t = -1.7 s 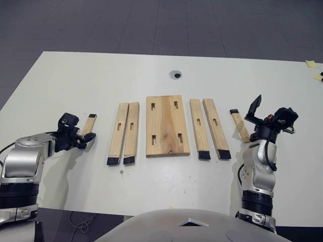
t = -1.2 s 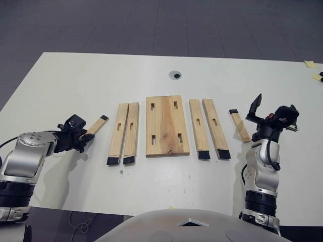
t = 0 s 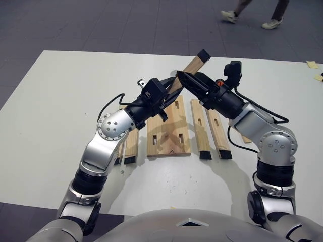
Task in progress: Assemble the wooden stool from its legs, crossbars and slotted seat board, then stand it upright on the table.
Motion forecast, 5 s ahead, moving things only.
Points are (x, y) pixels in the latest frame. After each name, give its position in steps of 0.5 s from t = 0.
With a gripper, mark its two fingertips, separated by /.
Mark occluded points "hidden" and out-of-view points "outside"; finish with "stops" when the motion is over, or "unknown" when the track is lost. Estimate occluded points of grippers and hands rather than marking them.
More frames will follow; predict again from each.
short wooden crossbar with two black tips: (186, 74) (188, 75) (192, 71) (225, 100) (216, 109) (221, 105) (227, 105) (234, 105) (241, 105) (233, 96) (230, 96)
short wooden crossbar: (241, 126) (241, 126) (241, 126) (241, 126) hidden hidden hidden hidden hidden (253, 127) hidden
slotted wooden leg: (200, 129) (200, 129) (200, 129) (200, 129) (200, 129) (208, 125) (216, 125) (225, 124) (233, 124) (224, 115) (224, 115)
slotted wooden leg: (217, 128) (217, 128) (217, 128) (217, 128) (217, 128) (220, 128) (228, 128) (237, 128) (246, 129) stops
left gripper: (176, 78)/(183, 87) (179, 76)/(186, 86) (181, 72)/(189, 83) (102, 40)/(124, 39) (102, 66)/(129, 63) (110, 69)/(137, 69) (113, 70)/(140, 73) (115, 71)/(143, 77) (118, 72)/(146, 81) (122, 75)/(149, 86) (129, 78)/(155, 90)
right gripper: (177, 73)/(184, 72) (188, 58)/(195, 59) (196, 52)/(204, 52) (229, 89)/(237, 87) (219, 99)/(227, 97) (222, 95)/(230, 93) (228, 95)/(236, 92) (235, 95)/(243, 91) (241, 95)/(249, 91) (254, 55)/(263, 56) (238, 15)/(260, 19)

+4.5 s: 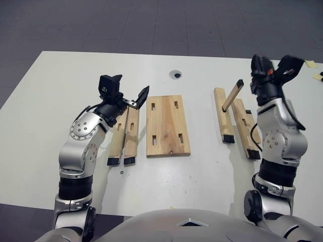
left gripper: (122, 75)/(149, 86) (129, 78)/(155, 90) (130, 77)/(156, 89) (132, 78)/(158, 90) (133, 82)/(159, 93) (134, 91)/(160, 100) (135, 94)/(160, 103) (137, 96)/(162, 104) (136, 97)/(162, 105) (135, 98)/(161, 105) (134, 99)/(160, 106)
right gripper: (254, 55)/(263, 56) (238, 15)/(260, 19) (215, 49)/(236, 54) (219, 53)/(242, 55) (223, 65)/(247, 66) (229, 90)/(252, 92) (216, 121)/(238, 117) (215, 128)/(238, 120) (218, 129)/(239, 120) (223, 128)/(239, 121) (228, 126)/(241, 120)

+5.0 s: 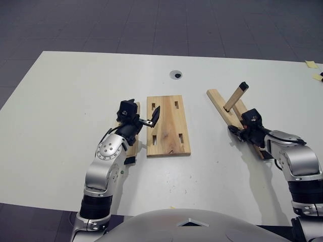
short wooden crossbar with two black tips: (236, 97) (226, 84) (205, 68) (182, 68) (181, 65) (184, 48) (143, 18) (145, 49) (138, 73) (131, 97) (128, 102)
slotted wooden leg: (118, 133) (118, 133) (118, 133) (118, 133) (118, 133) (118, 133) (115, 132) (104, 130) stops
slotted wooden leg: (132, 133) (132, 133) (132, 133) (132, 133) (132, 133) (132, 133) (129, 132) (118, 130) stops
slotted wooden leg: (228, 114) (219, 101) (196, 83) (171, 79) (167, 77) (164, 63) (121, 31) (119, 47) (112, 70) (105, 93) (103, 98)
wooden seat board with four slots: (167, 126) (167, 126) (167, 126) (167, 126) (167, 126) (167, 126) (164, 126) (151, 126) stops
left gripper: (134, 99)/(160, 106) (134, 75)/(153, 79) (140, 45)/(147, 42) (146, 46)/(153, 44) (147, 41)/(154, 39) (140, 27)/(147, 25) (92, 1)/(99, 0) (95, 9)/(103, 6) (91, 38)/(98, 35) (86, 66)/(93, 64) (83, 72)/(91, 70)
right gripper: (228, 126)/(241, 120) (218, 116)/(232, 110) (198, 102)/(212, 95) (178, 102)/(192, 93) (174, 102)/(190, 93) (183, 103)/(204, 93) (189, 123)/(210, 106) (160, 142)/(175, 123) (174, 134)/(192, 118) (188, 127)/(209, 114) (192, 126)/(212, 114)

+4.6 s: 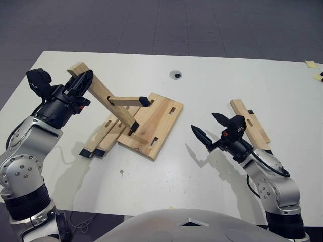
short wooden crossbar with two black tips: (129, 101) (128, 102) (127, 102) (125, 103) (124, 104) (132, 110) (147, 124) (150, 124) (152, 115) stops
slotted wooden leg: (104, 97) (102, 98) (101, 98) (99, 99) (99, 101) (105, 103) (120, 108) (125, 110) (126, 102) (124, 100) (124, 100)
wooden seat board with four slots: (151, 126) (151, 126) (151, 126) (151, 126) (151, 126) (154, 126) (160, 128) (162, 128) (162, 120) stops
left gripper: (85, 72)/(92, 70) (83, 72)/(90, 70) (81, 73)/(88, 71) (79, 73)/(86, 71) (79, 75)/(86, 74) (86, 79)/(96, 77) (104, 88)/(118, 89) (111, 91)/(123, 92) (104, 60)/(120, 60) (89, 54)/(111, 57) (86, 103)/(110, 112)

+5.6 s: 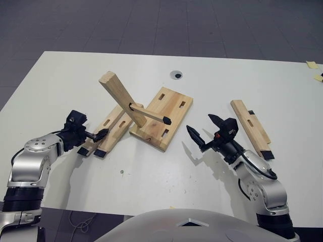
short wooden crossbar with two black tips: (150, 114) (150, 114) (150, 114) (150, 114) (150, 114) (150, 114) (150, 114) (150, 114) (150, 114) (155, 116) (173, 118)
slotted wooden leg: (103, 129) (99, 126) (100, 126) (98, 81) (101, 14) (146, 5) (160, 10) (171, 22) (184, 36) (244, 48) (267, 52)
slotted wooden leg: (123, 99) (123, 99) (123, 99) (123, 99) (123, 99) (123, 99) (123, 99) (123, 100) (122, 100) (126, 101) (145, 110)
wooden seat board with four slots: (162, 118) (162, 118) (162, 118) (162, 118) (162, 118) (162, 118) (162, 118) (162, 118) (162, 118) (164, 118) (171, 120)
left gripper: (86, 119)/(108, 129) (84, 120)/(104, 132) (88, 126)/(100, 139) (86, 94)/(99, 102) (87, 38)/(105, 45) (124, 18)/(139, 37) (135, 22)/(148, 42) (137, 25)/(150, 48) (137, 25)/(152, 52) (112, 66)/(133, 88) (125, 89)/(146, 113)
right gripper: (187, 126)/(208, 114) (187, 124)/(208, 114) (187, 123)/(209, 114) (193, 105)/(215, 100) (207, 60)/(222, 63) (208, 8)/(218, 9) (200, 0)/(208, 0) (205, 0)/(212, 1) (213, 0)/(220, 2) (276, 18)/(282, 20) (297, 24)/(303, 27)

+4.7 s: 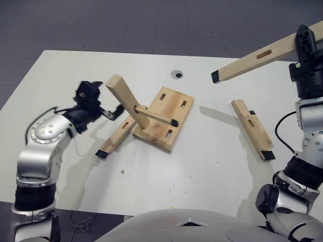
short wooden crossbar with two black tips: (156, 116) (184, 119) (211, 122) (218, 119) (212, 112) (206, 105) (204, 104) (203, 102) (201, 100) (199, 98) (197, 97)
slotted wooden leg: (269, 52) (266, 51) (263, 50) (257, 58) (248, 71) (239, 84) (233, 88) (229, 88) (226, 85) (222, 84) (219, 82)
slotted wooden leg: (128, 102) (157, 115) (185, 128) (193, 128) (188, 119) (183, 110) (182, 109) (181, 107) (179, 105) (177, 105) (176, 104)
wooden seat board with four slots: (165, 118) (175, 122) (185, 125) (188, 123) (186, 116) (184, 110) (183, 110) (181, 108) (179, 107) (177, 107) (176, 106)
left gripper: (102, 82)/(126, 103) (141, 93)/(160, 120) (179, 104)/(195, 136) (191, 107)/(204, 137) (185, 104)/(198, 126) (180, 102)/(191, 115) (179, 101)/(190, 114) (178, 100)/(189, 112) (176, 98)/(187, 110) (174, 98)/(185, 109) (173, 97)/(184, 109)
right gripper: (301, 25)/(307, 28) (295, 23)/(301, 26) (288, 21)/(294, 24) (275, 31)/(283, 33) (257, 48)/(268, 48) (240, 66)/(253, 64) (232, 70)/(246, 68) (228, 70)/(241, 69) (227, 67)/(239, 66) (224, 66)/(236, 65) (220, 64)/(231, 63)

